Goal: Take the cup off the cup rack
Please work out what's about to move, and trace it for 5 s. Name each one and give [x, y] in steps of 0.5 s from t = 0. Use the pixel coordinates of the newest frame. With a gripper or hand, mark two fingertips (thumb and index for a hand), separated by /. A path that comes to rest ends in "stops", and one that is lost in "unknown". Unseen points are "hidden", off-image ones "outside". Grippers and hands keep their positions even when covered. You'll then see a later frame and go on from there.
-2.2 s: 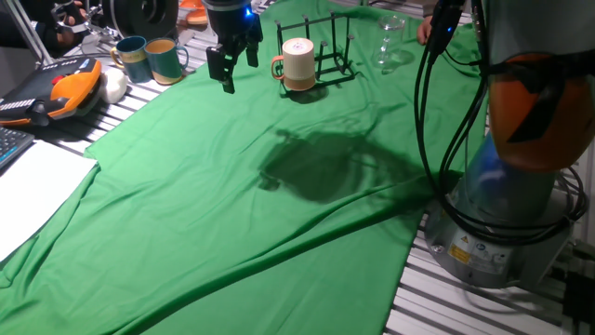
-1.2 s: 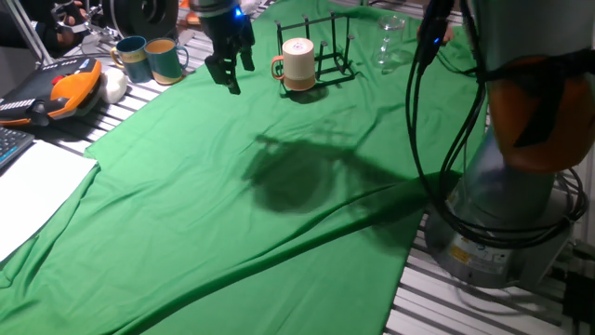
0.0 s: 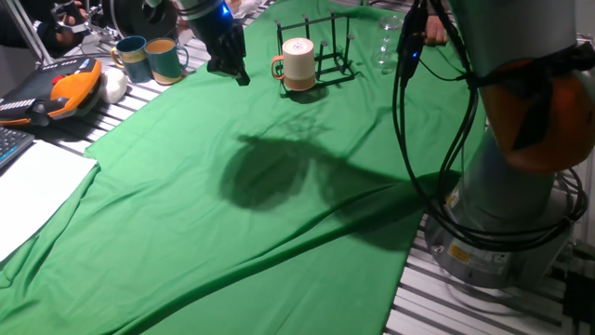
human hand on the left: [73, 20]/[85, 12] [73, 20]/[86, 12] [60, 18]/[73, 10] [42, 15]/[54, 8] [38, 11]/[50, 5] [41, 8]/[54, 3] outside outside [40, 9]/[51, 4] [44, 10]/[56, 5] [47, 11]/[60, 6]
gripper: [245, 82]/[245, 82] [245, 83]/[245, 83] [245, 82]/[245, 82] [244, 82]/[244, 82] [243, 85]/[245, 80] [244, 69]/[247, 61] [252, 48]/[254, 41] [259, 39]/[259, 39] [262, 40]/[262, 38] [267, 40]/[268, 32] [269, 47]/[270, 40]

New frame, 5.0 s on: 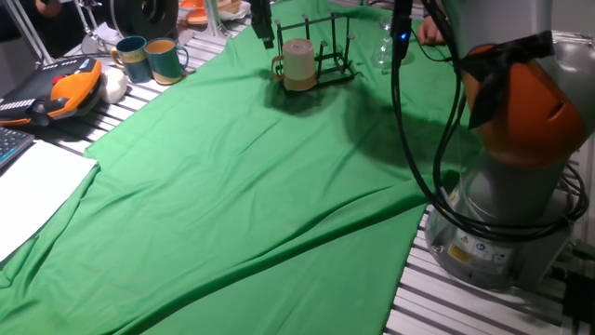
cream and orange mug: [297, 65] [297, 65] [297, 65] [297, 66] [296, 59] [293, 47] [291, 29] [288, 33] [282, 68] [279, 91] [279, 109]
gripper: [269, 47]/[270, 40] [273, 57]/[274, 45] [276, 65]/[277, 53] [278, 68]/[279, 59] [277, 61]/[277, 57] [272, 43]/[273, 39] [269, 27]/[271, 24] [265, 31]/[267, 28] [260, 63]/[263, 59] [257, 86]/[260, 82] [258, 102]/[260, 98]

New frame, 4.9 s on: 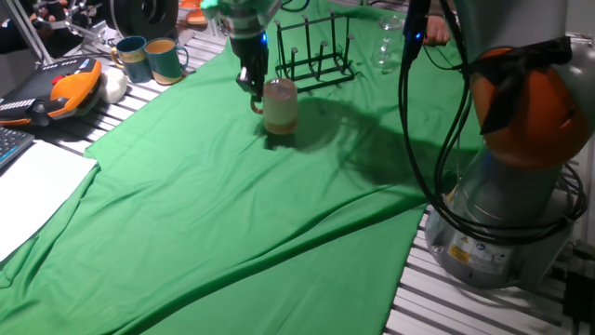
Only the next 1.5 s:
cream and orange mug: [278, 107] [283, 119] stops
human hand on the left: [49, 20]/[64, 4] [53, 22]/[70, 10] [34, 15]/[47, 9] [35, 16]/[47, 10]
gripper: [257, 100]/[260, 96] [259, 105]/[262, 100] [254, 102]/[262, 89] [261, 84]/[265, 77]

